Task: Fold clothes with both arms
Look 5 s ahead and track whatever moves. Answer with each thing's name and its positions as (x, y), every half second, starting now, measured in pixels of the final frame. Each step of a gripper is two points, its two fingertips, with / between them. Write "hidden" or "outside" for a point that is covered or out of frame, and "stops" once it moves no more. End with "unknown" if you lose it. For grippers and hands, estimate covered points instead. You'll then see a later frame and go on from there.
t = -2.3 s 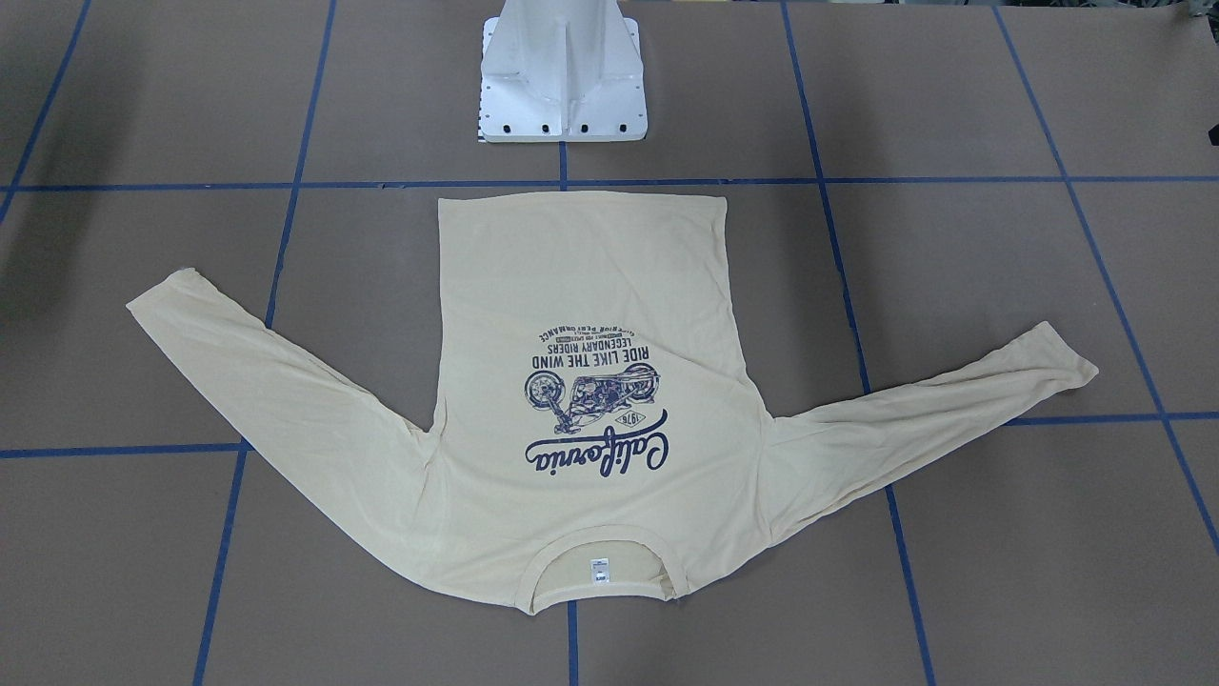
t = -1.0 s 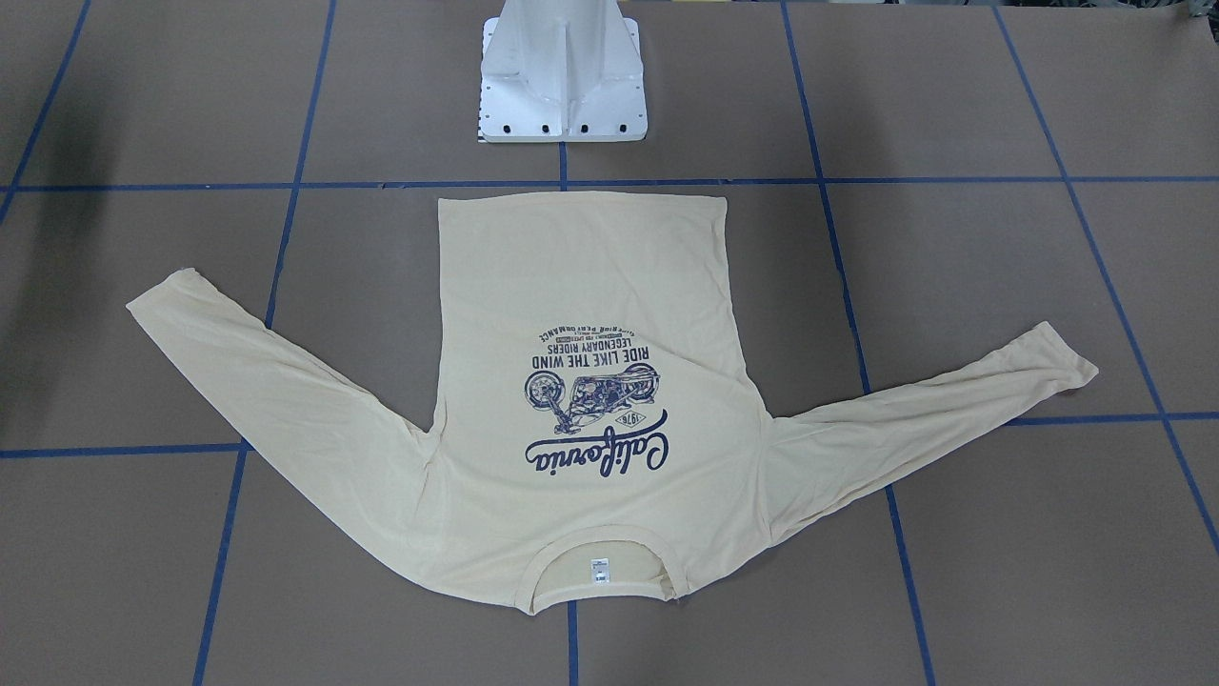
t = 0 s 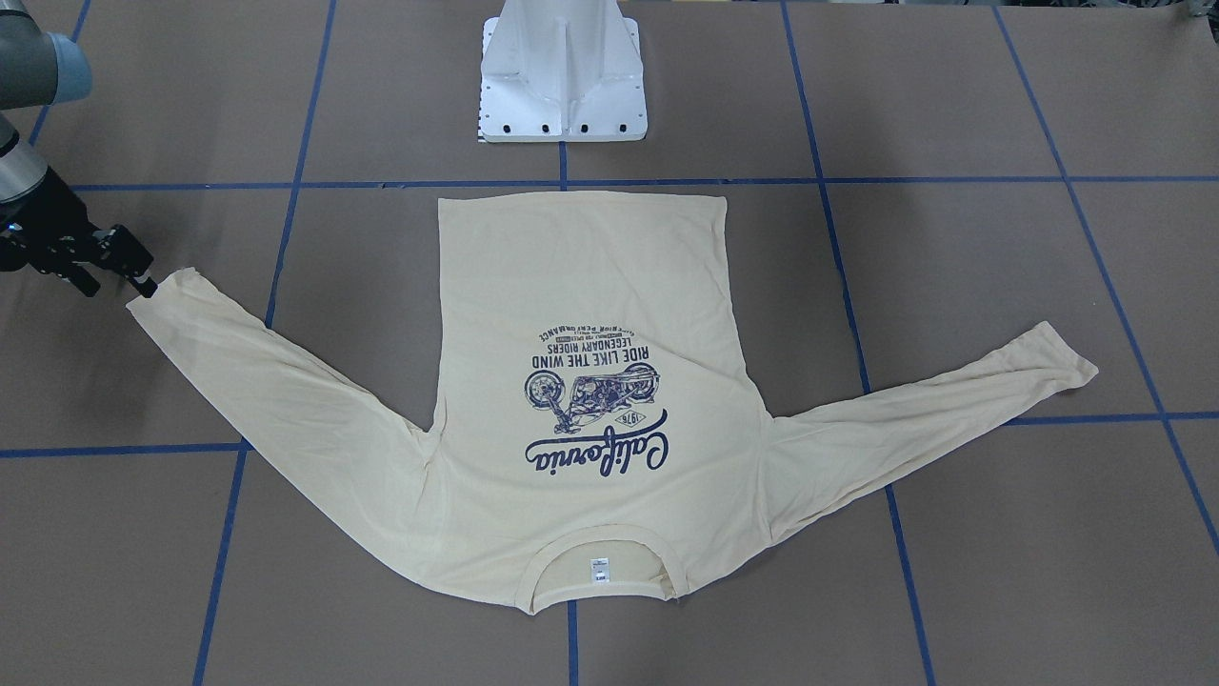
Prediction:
cream long-sleeve printed shirt: (583, 412) (583, 412) (583, 412) (585, 412) (592, 413) (600, 415) (609, 414) (618, 412) stops
robot's right gripper: (150, 292)/(95, 291) (153, 303)/(116, 301) (159, 311)/(128, 309) (152, 310)/(151, 310) (198, 295)/(197, 295) (350, 323)/(349, 323) (519, 351)/(517, 351) (693, 388)/(691, 388) (804, 399)/(787, 394) (890, 388)/(797, 366) (821, 379)/(729, 353)

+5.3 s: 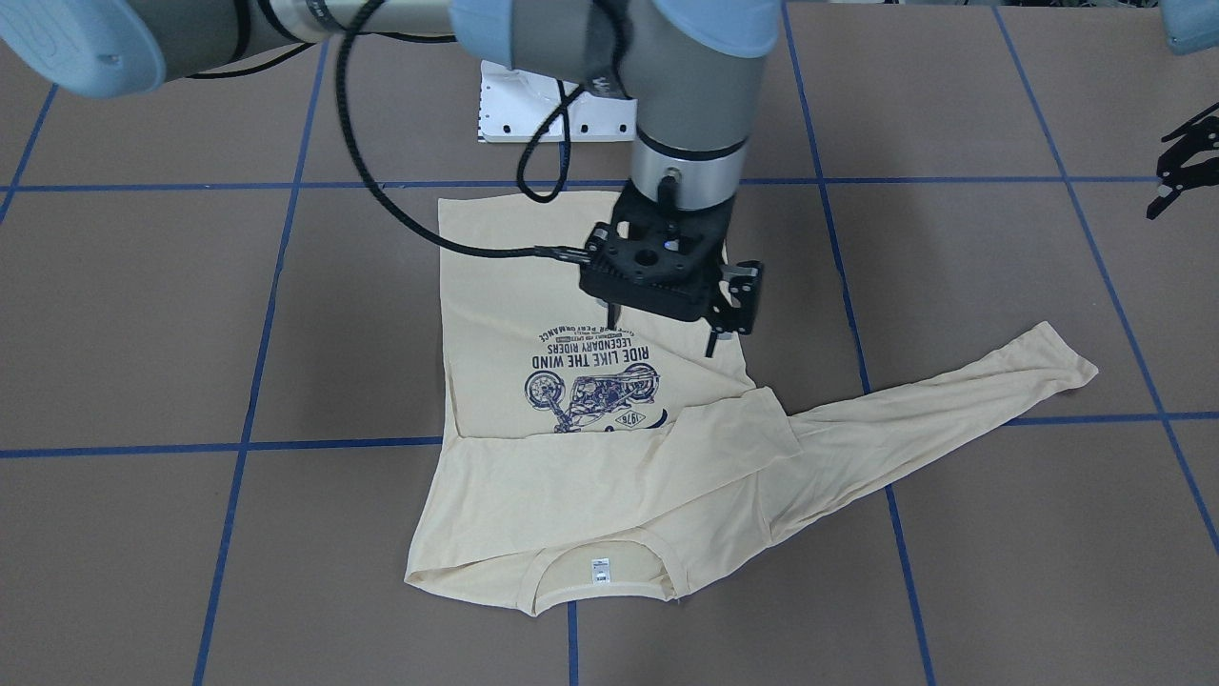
robot's left gripper: outside/(1157, 217) (1179, 301)/(1104, 267) (1135, 336)/(1067, 305) (1089, 338)/(1029, 310) (1080, 339)/(1029, 316) (1076, 340)/(1032, 320) (1072, 339)/(1034, 322) (1065, 338)/(1034, 324) (1055, 336)/(1029, 323) (1035, 328)/(1035, 328) (992, 326)/(992, 326)
robot's right gripper: (708, 351)/(620, 326) (447, 305)/(360, 297) (284, 264)/(193, 265) (233, 252)/(142, 256) stops

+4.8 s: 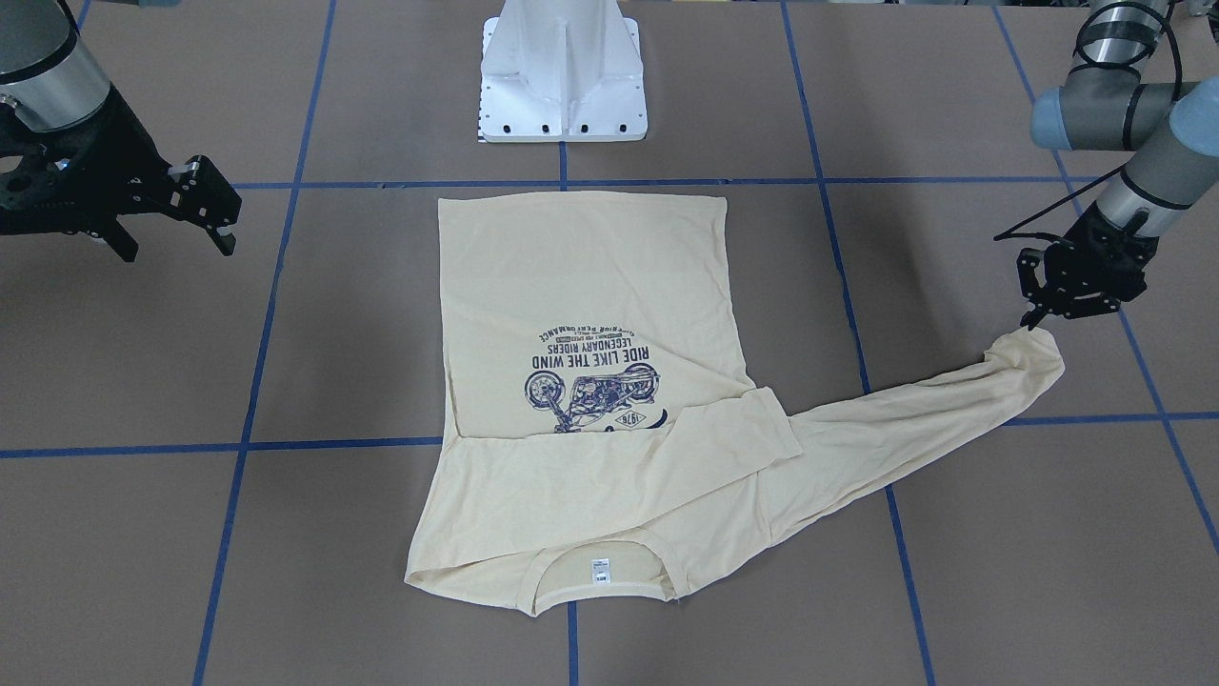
cream long-sleeve printed shirt: (627, 410) (614, 410) (602, 410) stops
robot's left gripper: (1017, 325)/(1017, 325) (934, 326)/(934, 326) (695, 311)/(694, 311) (475, 350)/(475, 350) (465, 359)/(443, 358) (543, 323)/(472, 309) (668, 253)/(600, 231) (737, 219)/(676, 197) (743, 201)/(691, 187) (735, 203)/(691, 194) (728, 204)/(695, 197)
robot's right gripper: (230, 249)/(140, 255) (232, 249)/(142, 255) (233, 249)/(143, 255) (235, 249)/(145, 255) (236, 250)/(147, 256) (304, 246)/(224, 247) (425, 207)/(357, 202) (456, 178)/(394, 172) stops

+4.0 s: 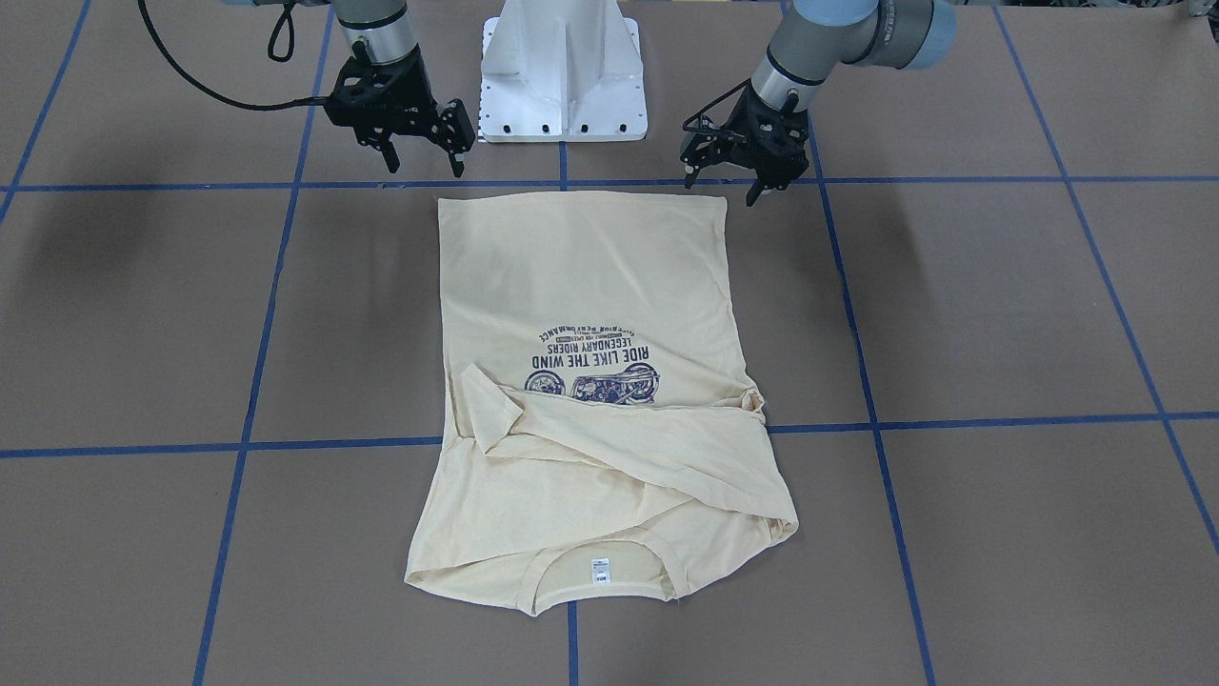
robot's left gripper: (743, 202)/(691, 187) (735, 203)/(691, 193) (728, 204)/(695, 197) (723, 204)/(697, 198) (716, 203)/(707, 201) stops
robot's right gripper: (456, 176)/(397, 173) (455, 178)/(396, 175) (454, 180)/(396, 176) (454, 179)/(396, 176) (454, 179)/(396, 176) (455, 179)/(396, 176) (454, 180)/(397, 177) (459, 192)/(406, 189) (449, 198)/(431, 197) stops

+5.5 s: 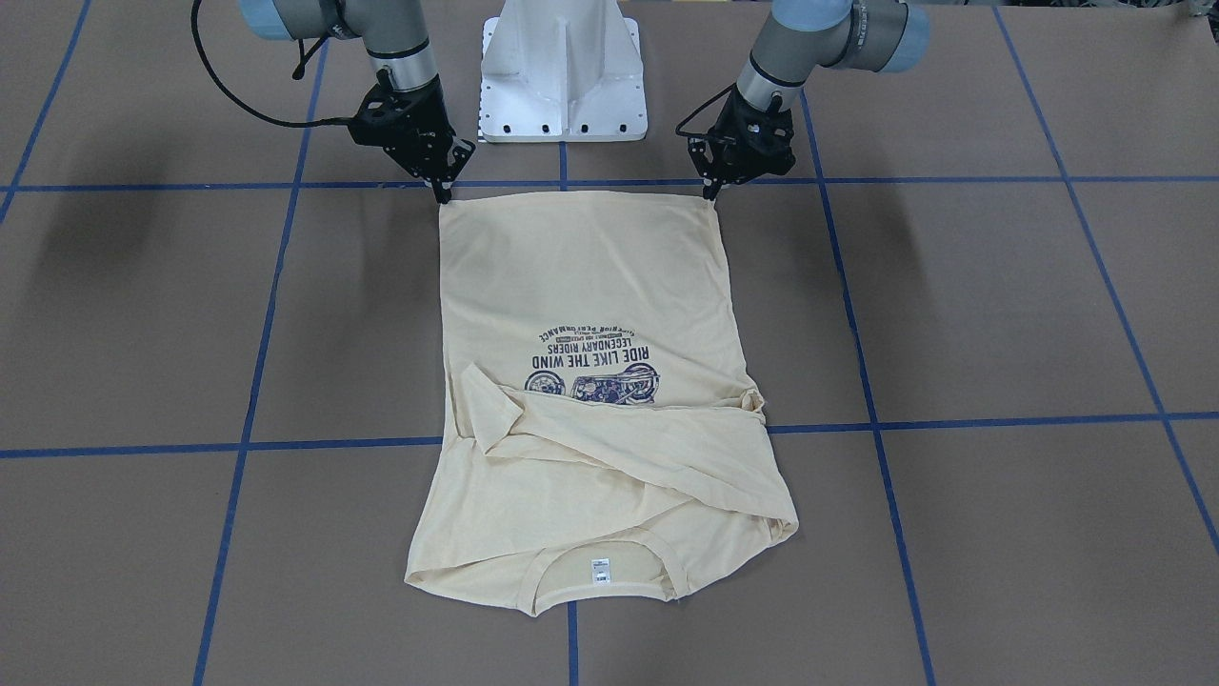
cream long-sleeve printed shirt: (594, 410) (593, 367) (592, 324) (590, 280) (597, 320) stops
robot's left gripper: (709, 197)/(708, 197) (694, 122)/(693, 121) outside (697, 110)/(697, 110) (736, 216)/(736, 216) (770, 273)/(769, 273) (768, 348)/(768, 348) (791, 335)/(757, 331) (803, 260)/(739, 247) (751, 221)/(694, 210) (734, 216)/(685, 206)
robot's right gripper: (444, 202)/(443, 202) (444, 145)/(444, 145) (405, 36)/(405, 36) (452, 123)/(452, 123) (463, 232)/(463, 232) (461, 298)/(461, 298) (464, 362)/(463, 362) (463, 375)/(433, 368) (457, 361)/(392, 347) stops

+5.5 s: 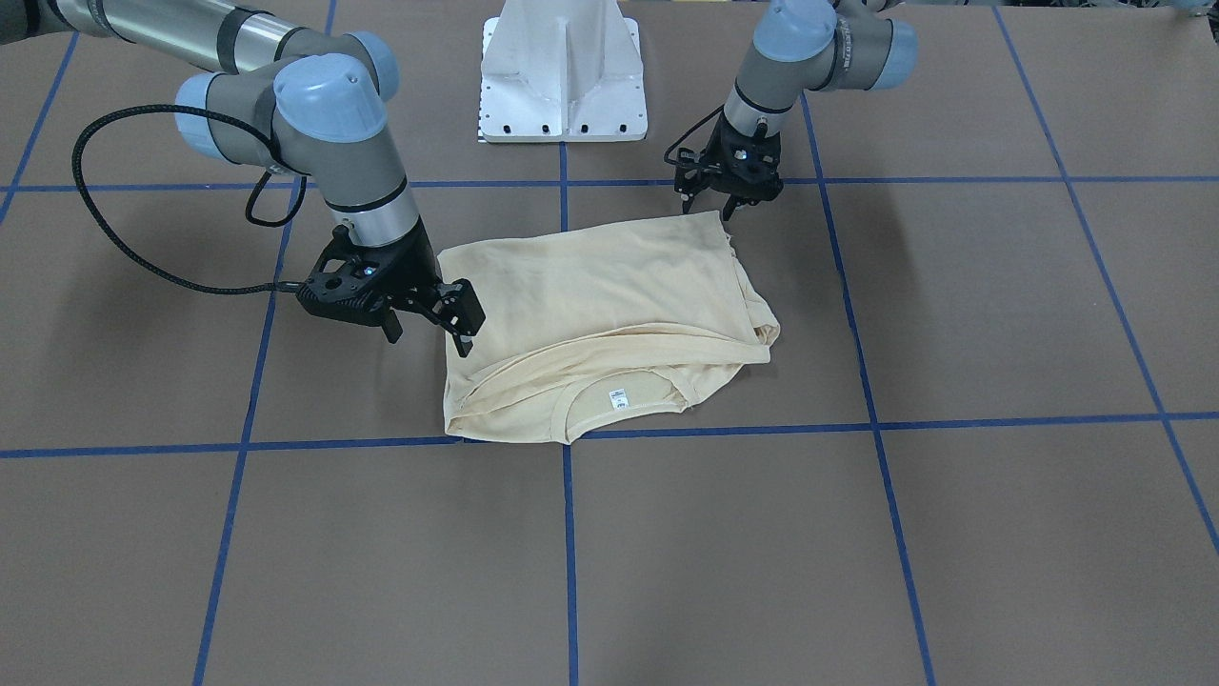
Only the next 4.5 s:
cream long-sleeve printed shirt: (598, 326) (598, 326) (623, 351) (661, 390) (696, 425) (711, 439) (725, 453) stops
robot's left gripper: (725, 217)/(686, 210) (706, 216)/(704, 216) (737, 241)/(736, 241) (820, 352)/(819, 352) (861, 537)/(860, 536) (884, 534)/(847, 521) (890, 469)/(813, 441) (874, 451)/(799, 424) (860, 443)/(787, 417) (860, 443)/(787, 416)
robot's right gripper: (462, 351)/(398, 338) (464, 350)/(400, 338) (465, 350)/(401, 337) (470, 347)/(405, 335) (473, 346)/(409, 334) (492, 347)/(428, 336) (563, 375)/(505, 357) (588, 393)/(559, 383) (601, 391)/(578, 383) (602, 386)/(579, 378)

